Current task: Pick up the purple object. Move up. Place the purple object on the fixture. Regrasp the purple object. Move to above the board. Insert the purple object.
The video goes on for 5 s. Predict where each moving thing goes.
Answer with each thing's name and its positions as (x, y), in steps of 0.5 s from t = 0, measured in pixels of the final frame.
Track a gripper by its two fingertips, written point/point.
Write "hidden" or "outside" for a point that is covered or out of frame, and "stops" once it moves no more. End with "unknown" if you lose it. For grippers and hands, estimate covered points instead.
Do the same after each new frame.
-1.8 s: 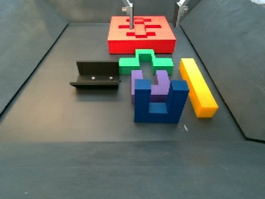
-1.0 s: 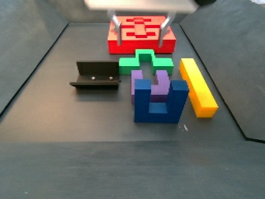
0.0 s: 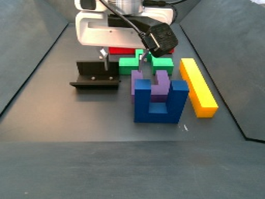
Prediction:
purple U-shaped block: (151, 87) (150, 87) (150, 87) (149, 87) (149, 87) (148, 88) (149, 85) (145, 75) (136, 64) (121, 51) (112, 47)
gripper: (108, 68)/(137, 70) (116, 72)/(144, 74) (120, 76)/(148, 77) (128, 78)/(141, 79) (130, 78)/(143, 79) (129, 79)/(141, 79) (128, 80)/(141, 80) (127, 64)/(141, 65) (114, 52)/(128, 54) (101, 38)/(115, 40) (91, 32)/(105, 33)

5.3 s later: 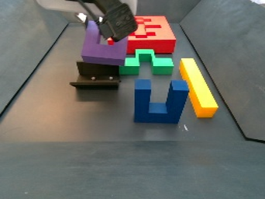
purple U-shaped block: (106, 44) (104, 44) (99, 52) (96, 56) (93, 59) (90, 62) (93, 63) (95, 64) (98, 65) stops
gripper: (87, 30)/(101, 32) (85, 31)/(98, 32) (80, 39)/(94, 40) (75, 42)/(88, 44) (70, 45)/(83, 46) (72, 49)/(85, 50) (78, 52)/(91, 53) (70, 51)/(99, 53) (68, 52)/(97, 54) (63, 47)/(93, 47) (62, 48)/(93, 47)

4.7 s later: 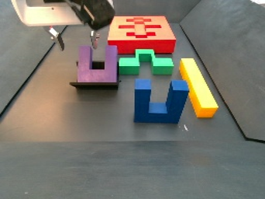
purple U-shaped block: (98, 65) (98, 65) (98, 65) (98, 65) (98, 65) (98, 65) (97, 65) (97, 65) (96, 64) (95, 60) (85, 13)
gripper: (62, 47)/(93, 47) (62, 48)/(93, 47) (65, 45)/(96, 44) (68, 51)/(98, 50) (65, 51)/(95, 51) (67, 56)/(96, 55) (75, 56)/(89, 56) (76, 56)/(90, 56) (76, 56)/(89, 56) (77, 54)/(90, 54) (61, 0)/outside

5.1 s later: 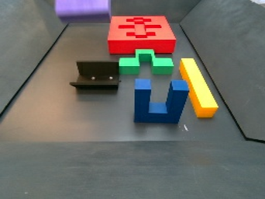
purple U-shaped block: (83, 2) hidden hidden hidden hidden hidden hidden (139, 1) (139, 4) (139, 8) (139, 10)
gripper: outside outside outside outside outside outside outside outside outside outside (125, 1)/(134, 1)

